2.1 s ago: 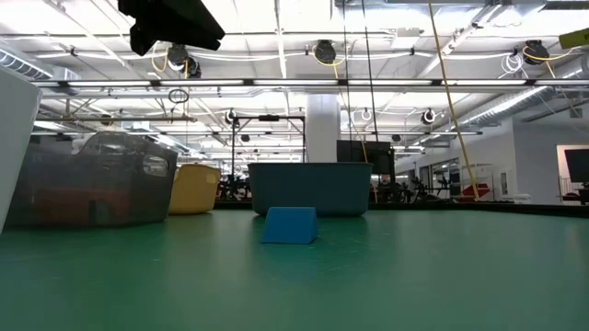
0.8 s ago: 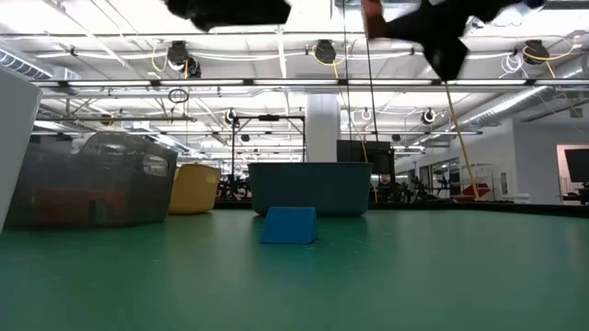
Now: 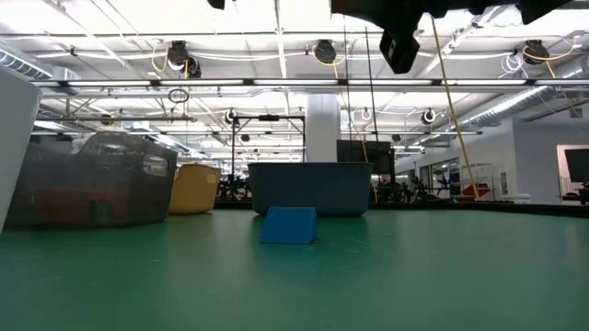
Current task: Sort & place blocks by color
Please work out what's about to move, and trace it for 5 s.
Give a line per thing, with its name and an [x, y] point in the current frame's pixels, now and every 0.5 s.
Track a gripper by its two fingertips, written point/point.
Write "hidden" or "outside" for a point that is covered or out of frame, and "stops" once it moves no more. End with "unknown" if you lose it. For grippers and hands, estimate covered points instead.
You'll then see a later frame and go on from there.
robot's left gripper: outside outside outside outside outside outside outside outside [200, 46]/[200, 32] [91, 154]/[101, 147] [86, 164]/[98, 157]
robot's right gripper: outside/[333, 5] outside/[330, 8] outside/[325, 11] outside outside outside outside outside/[348, 16] [372, 34]/[367, 80] [354, 111]/[351, 140] [341, 136]/[333, 165]

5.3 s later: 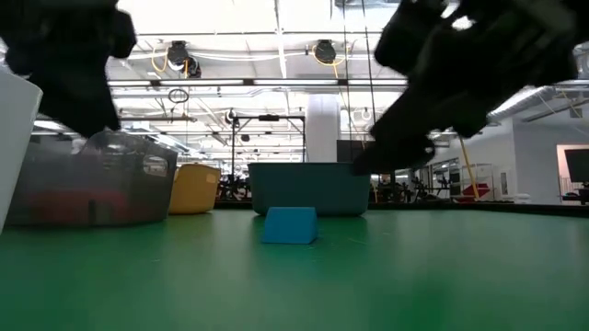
green block: hidden hidden hidden hidden hidden hidden [402, 85] [375, 102] [330, 131] hidden hidden
robot's left gripper: [105, 148]/[116, 134] [196, 41]/[201, 4] [219, 43]/[230, 26] [211, 73]/[224, 66] [211, 76]/[225, 69] [209, 77]/[222, 72] [213, 73]/[226, 67] [234, 42]/[247, 33] [237, 34]/[251, 23] [238, 40]/[251, 35] [257, 72]/[271, 58]
robot's right gripper: [369, 138]/[354, 170] [580, 117]/outside outside outside outside outside [470, 107]/[477, 128] [357, 83]/[358, 91] [327, 129]/[333, 132] [325, 142]/[333, 145] [337, 93]/[344, 106]

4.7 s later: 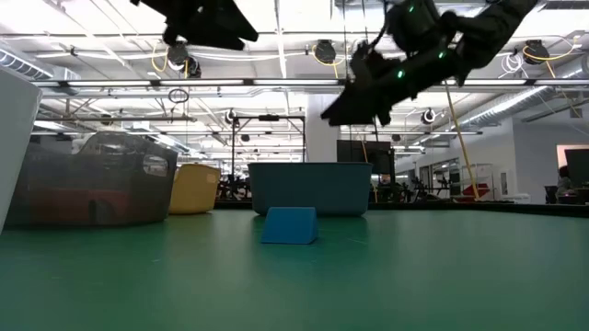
robot's left gripper: [244, 46]/[257, 38] [260, 100]/[276, 85] [292, 130]/[314, 106] [293, 158]/[325, 132] [306, 145]/[347, 121] [308, 133]/[331, 119] [305, 119]/[332, 101] [305, 128]/[335, 108] [293, 180]/[330, 161] [259, 221]/[327, 194] [277, 239]/[341, 213]
robot's right gripper: [323, 117]/[330, 123] [352, 95]/[358, 111] [393, 61]/[391, 88] [439, 62]/[429, 97] [466, 57]/[449, 100] [489, 2]/[455, 52] stops

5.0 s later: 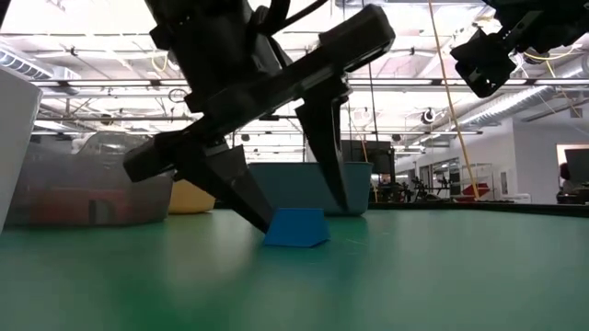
blue triangular block: [296, 228] [285, 227] [301, 196] [340, 128] [259, 101] hidden hidden hidden hidden hidden hidden
robot's left gripper: [277, 239]/[341, 213] [276, 232]/[314, 228] [289, 217]/[313, 220] [339, 130]/[356, 128] [272, 95]/[280, 96] [190, 123]/[200, 120] [161, 155]/[173, 154] [155, 159]/[171, 157] [173, 121]/[187, 118] [167, 121]/[178, 118] [160, 110]/[164, 102]

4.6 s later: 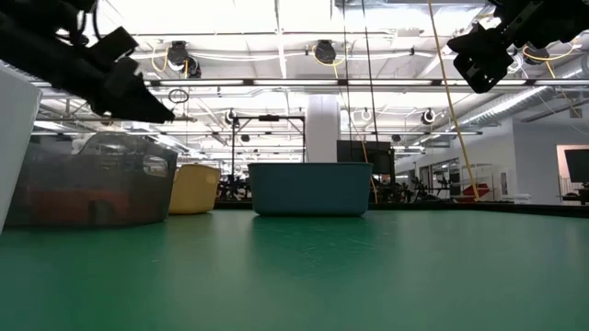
robot's left gripper: [167, 120]/[175, 117] [159, 109]/[163, 100] [157, 120]/[160, 113] stops
robot's right gripper: outside/[451, 42] outside/[451, 42] outside/[451, 42] outside/[451, 42] outside/[451, 42] outside/[451, 42] outside/[451, 42] outside/[451, 42] outside outside outside/[458, 10]

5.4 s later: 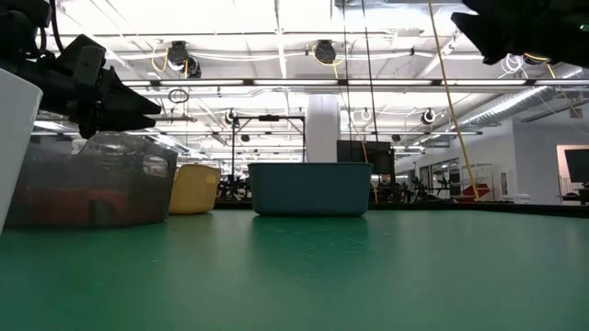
robot's right gripper: [464, 9]/[452, 24] [448, 45]/[450, 51] [443, 81]/[452, 89] [447, 85]/[458, 93] stops

